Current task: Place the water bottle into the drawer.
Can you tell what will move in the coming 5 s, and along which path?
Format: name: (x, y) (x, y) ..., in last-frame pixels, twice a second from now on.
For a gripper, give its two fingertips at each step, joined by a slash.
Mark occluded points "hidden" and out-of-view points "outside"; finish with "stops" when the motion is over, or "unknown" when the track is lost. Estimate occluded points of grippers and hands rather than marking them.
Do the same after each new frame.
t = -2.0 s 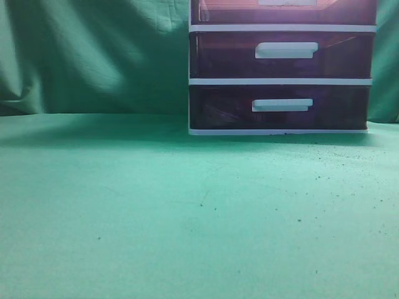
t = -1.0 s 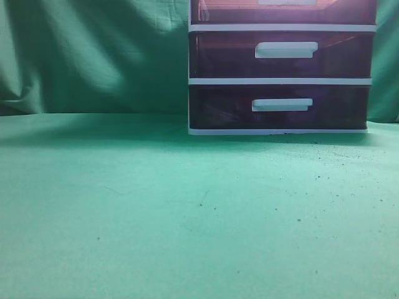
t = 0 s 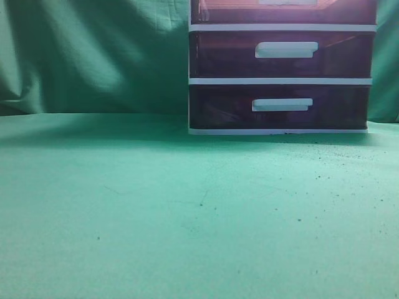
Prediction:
clear plastic water bottle: hidden hidden hidden hidden (12, 14) (20, 9) (29, 4) (30, 4) (27, 5) stops
right gripper: outside outside outside outside outside outside outside outside (279, 9)/(302, 28) (296, 8)/(316, 23) (320, 6)/(337, 16)

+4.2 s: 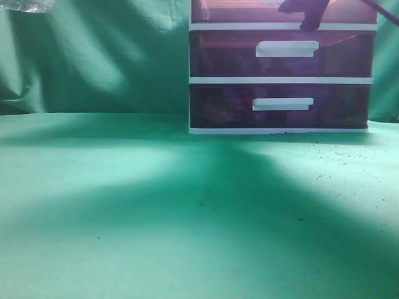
clear plastic water bottle: (27, 5) (26, 5) (25, 6) (24, 6) hidden hidden (220, 5) (221, 6) (223, 6) (238, 5) (281, 6)
translucent purple drawer: (283, 11) (287, 10) (290, 9) (293, 8) stops
right gripper: (279, 9)/(302, 28) (304, 7)/(323, 21) (328, 5)/(344, 14) (348, 4)/(361, 8) (350, 5)/(364, 10) (353, 7)/(367, 11) (354, 8)/(368, 12) (355, 10)/(368, 14) stops

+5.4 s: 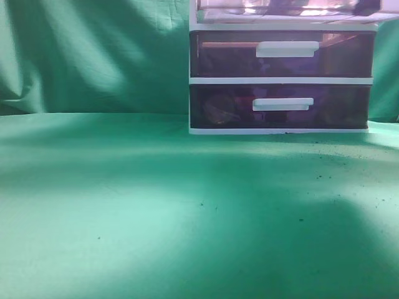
clear plastic water bottle: (281, 7) (265, 10) (261, 12) stops
translucent purple drawer: (293, 9) (285, 9) stops
right gripper: (353, 12)/(365, 16) (295, 25)/(305, 27) (287, 23)/(301, 31) (270, 12)/(293, 32) outside outside outside outside outside outside outside

